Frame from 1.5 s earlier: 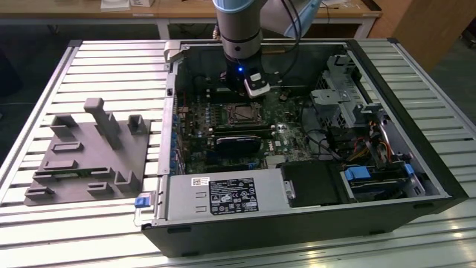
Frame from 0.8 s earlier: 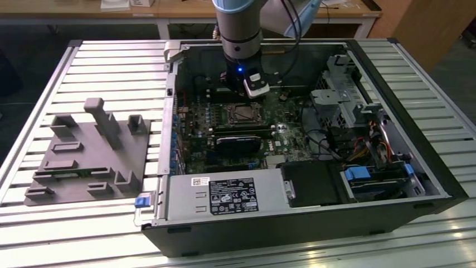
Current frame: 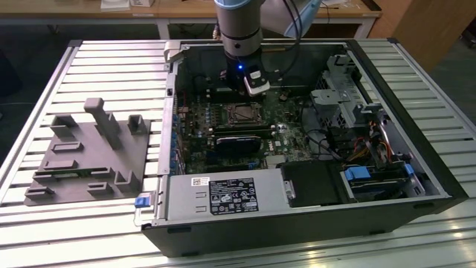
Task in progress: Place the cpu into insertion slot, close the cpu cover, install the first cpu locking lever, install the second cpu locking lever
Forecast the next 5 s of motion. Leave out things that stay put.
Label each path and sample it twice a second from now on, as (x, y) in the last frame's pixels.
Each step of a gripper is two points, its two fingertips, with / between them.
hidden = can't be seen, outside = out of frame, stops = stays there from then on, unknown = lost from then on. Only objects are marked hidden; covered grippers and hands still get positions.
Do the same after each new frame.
gripper: (248, 102)/(248, 102) (249, 99)/(249, 99) (249, 99)/(249, 99) (250, 103)/(250, 103) (250, 106)/(250, 106) (250, 106)/(249, 106) (246, 107)/(246, 107) (246, 108)/(246, 108) (247, 111)/(247, 111) stops

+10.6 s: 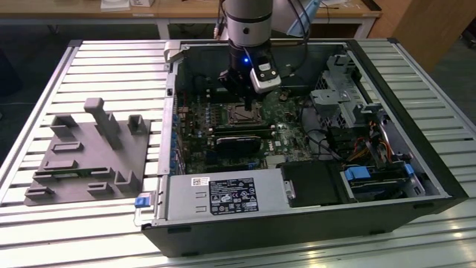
gripper: (249, 112)/(249, 112) (250, 114)/(249, 114) (250, 117)/(250, 117) (250, 119)/(250, 119) (248, 120)/(248, 120) (246, 120)/(245, 120) (242, 121)/(242, 121) (241, 124)/(241, 124) stops

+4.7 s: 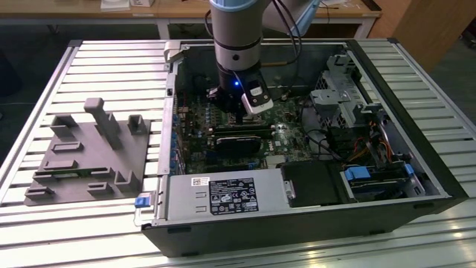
gripper: (240, 125)/(240, 125) (240, 125)/(240, 125) (239, 127)/(238, 127) (237, 127)/(237, 127) (236, 125)/(236, 125) (236, 125)/(235, 125) (234, 125)/(234, 125) (232, 126)/(232, 126) stops

